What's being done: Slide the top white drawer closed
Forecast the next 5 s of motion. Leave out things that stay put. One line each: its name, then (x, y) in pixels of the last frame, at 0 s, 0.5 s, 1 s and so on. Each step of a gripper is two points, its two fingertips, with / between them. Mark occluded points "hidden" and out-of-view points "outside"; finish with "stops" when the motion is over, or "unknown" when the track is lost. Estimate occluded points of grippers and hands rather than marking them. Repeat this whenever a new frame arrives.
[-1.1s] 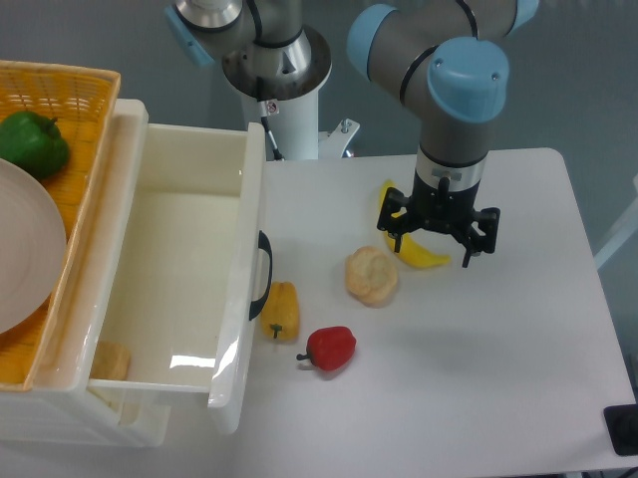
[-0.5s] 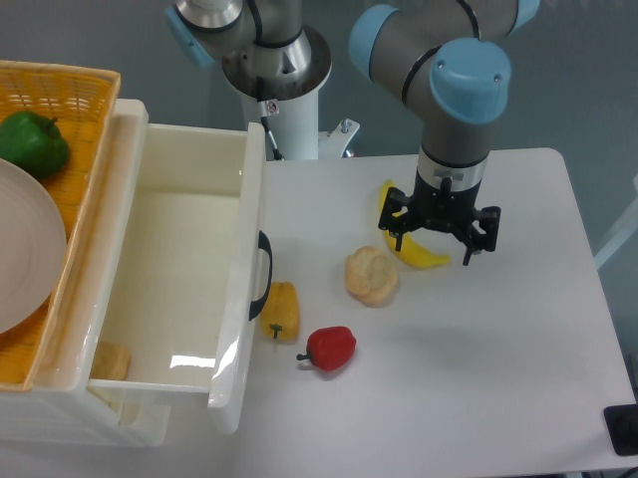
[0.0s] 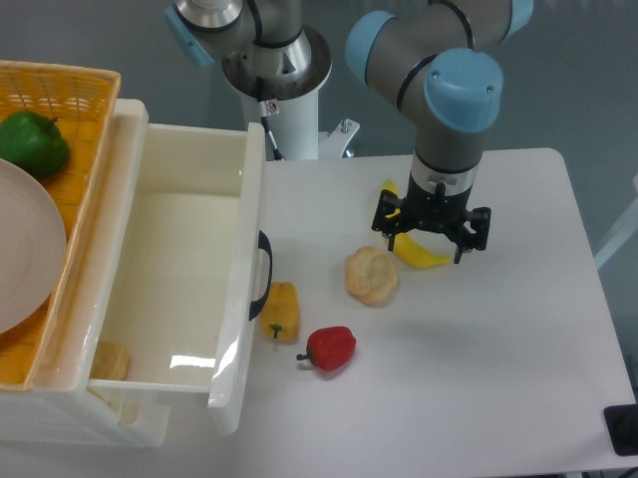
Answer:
gripper: (453, 258)/(393, 246) (446, 259)/(386, 259) (447, 267)/(388, 274) (439, 275)/(381, 283) (431, 291)/(372, 297) (398, 306)/(341, 309) (376, 308)/(320, 309) (360, 311)/(304, 310) (351, 312)/(295, 310) (347, 310)/(290, 307) (343, 310)/(287, 307)

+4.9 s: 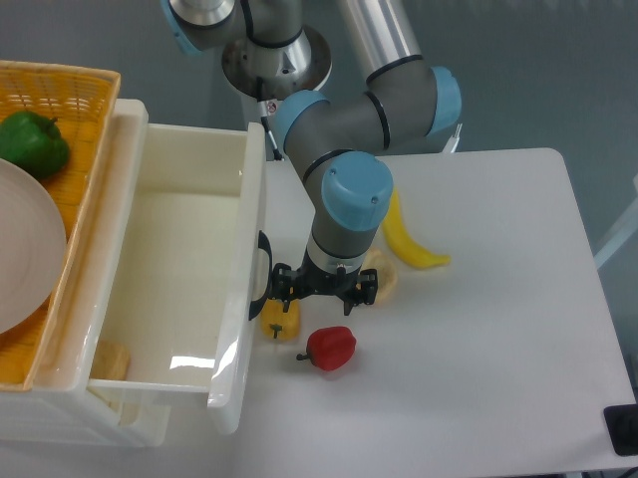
white drawer with black handle: (178, 271) (170, 271) (158, 270) (142, 269) (127, 268) (109, 267) (93, 266) (85, 265) stops
gripper: (344, 310)/(287, 307) (337, 309)/(280, 305) (327, 310)/(269, 305) (313, 310)/(255, 306) (299, 311)/(240, 305) (282, 311)/(223, 304) (267, 312)/(208, 303) (256, 313)/(197, 303) (254, 313)/(196, 303) (254, 313)/(195, 304) (272, 317)/(212, 308)

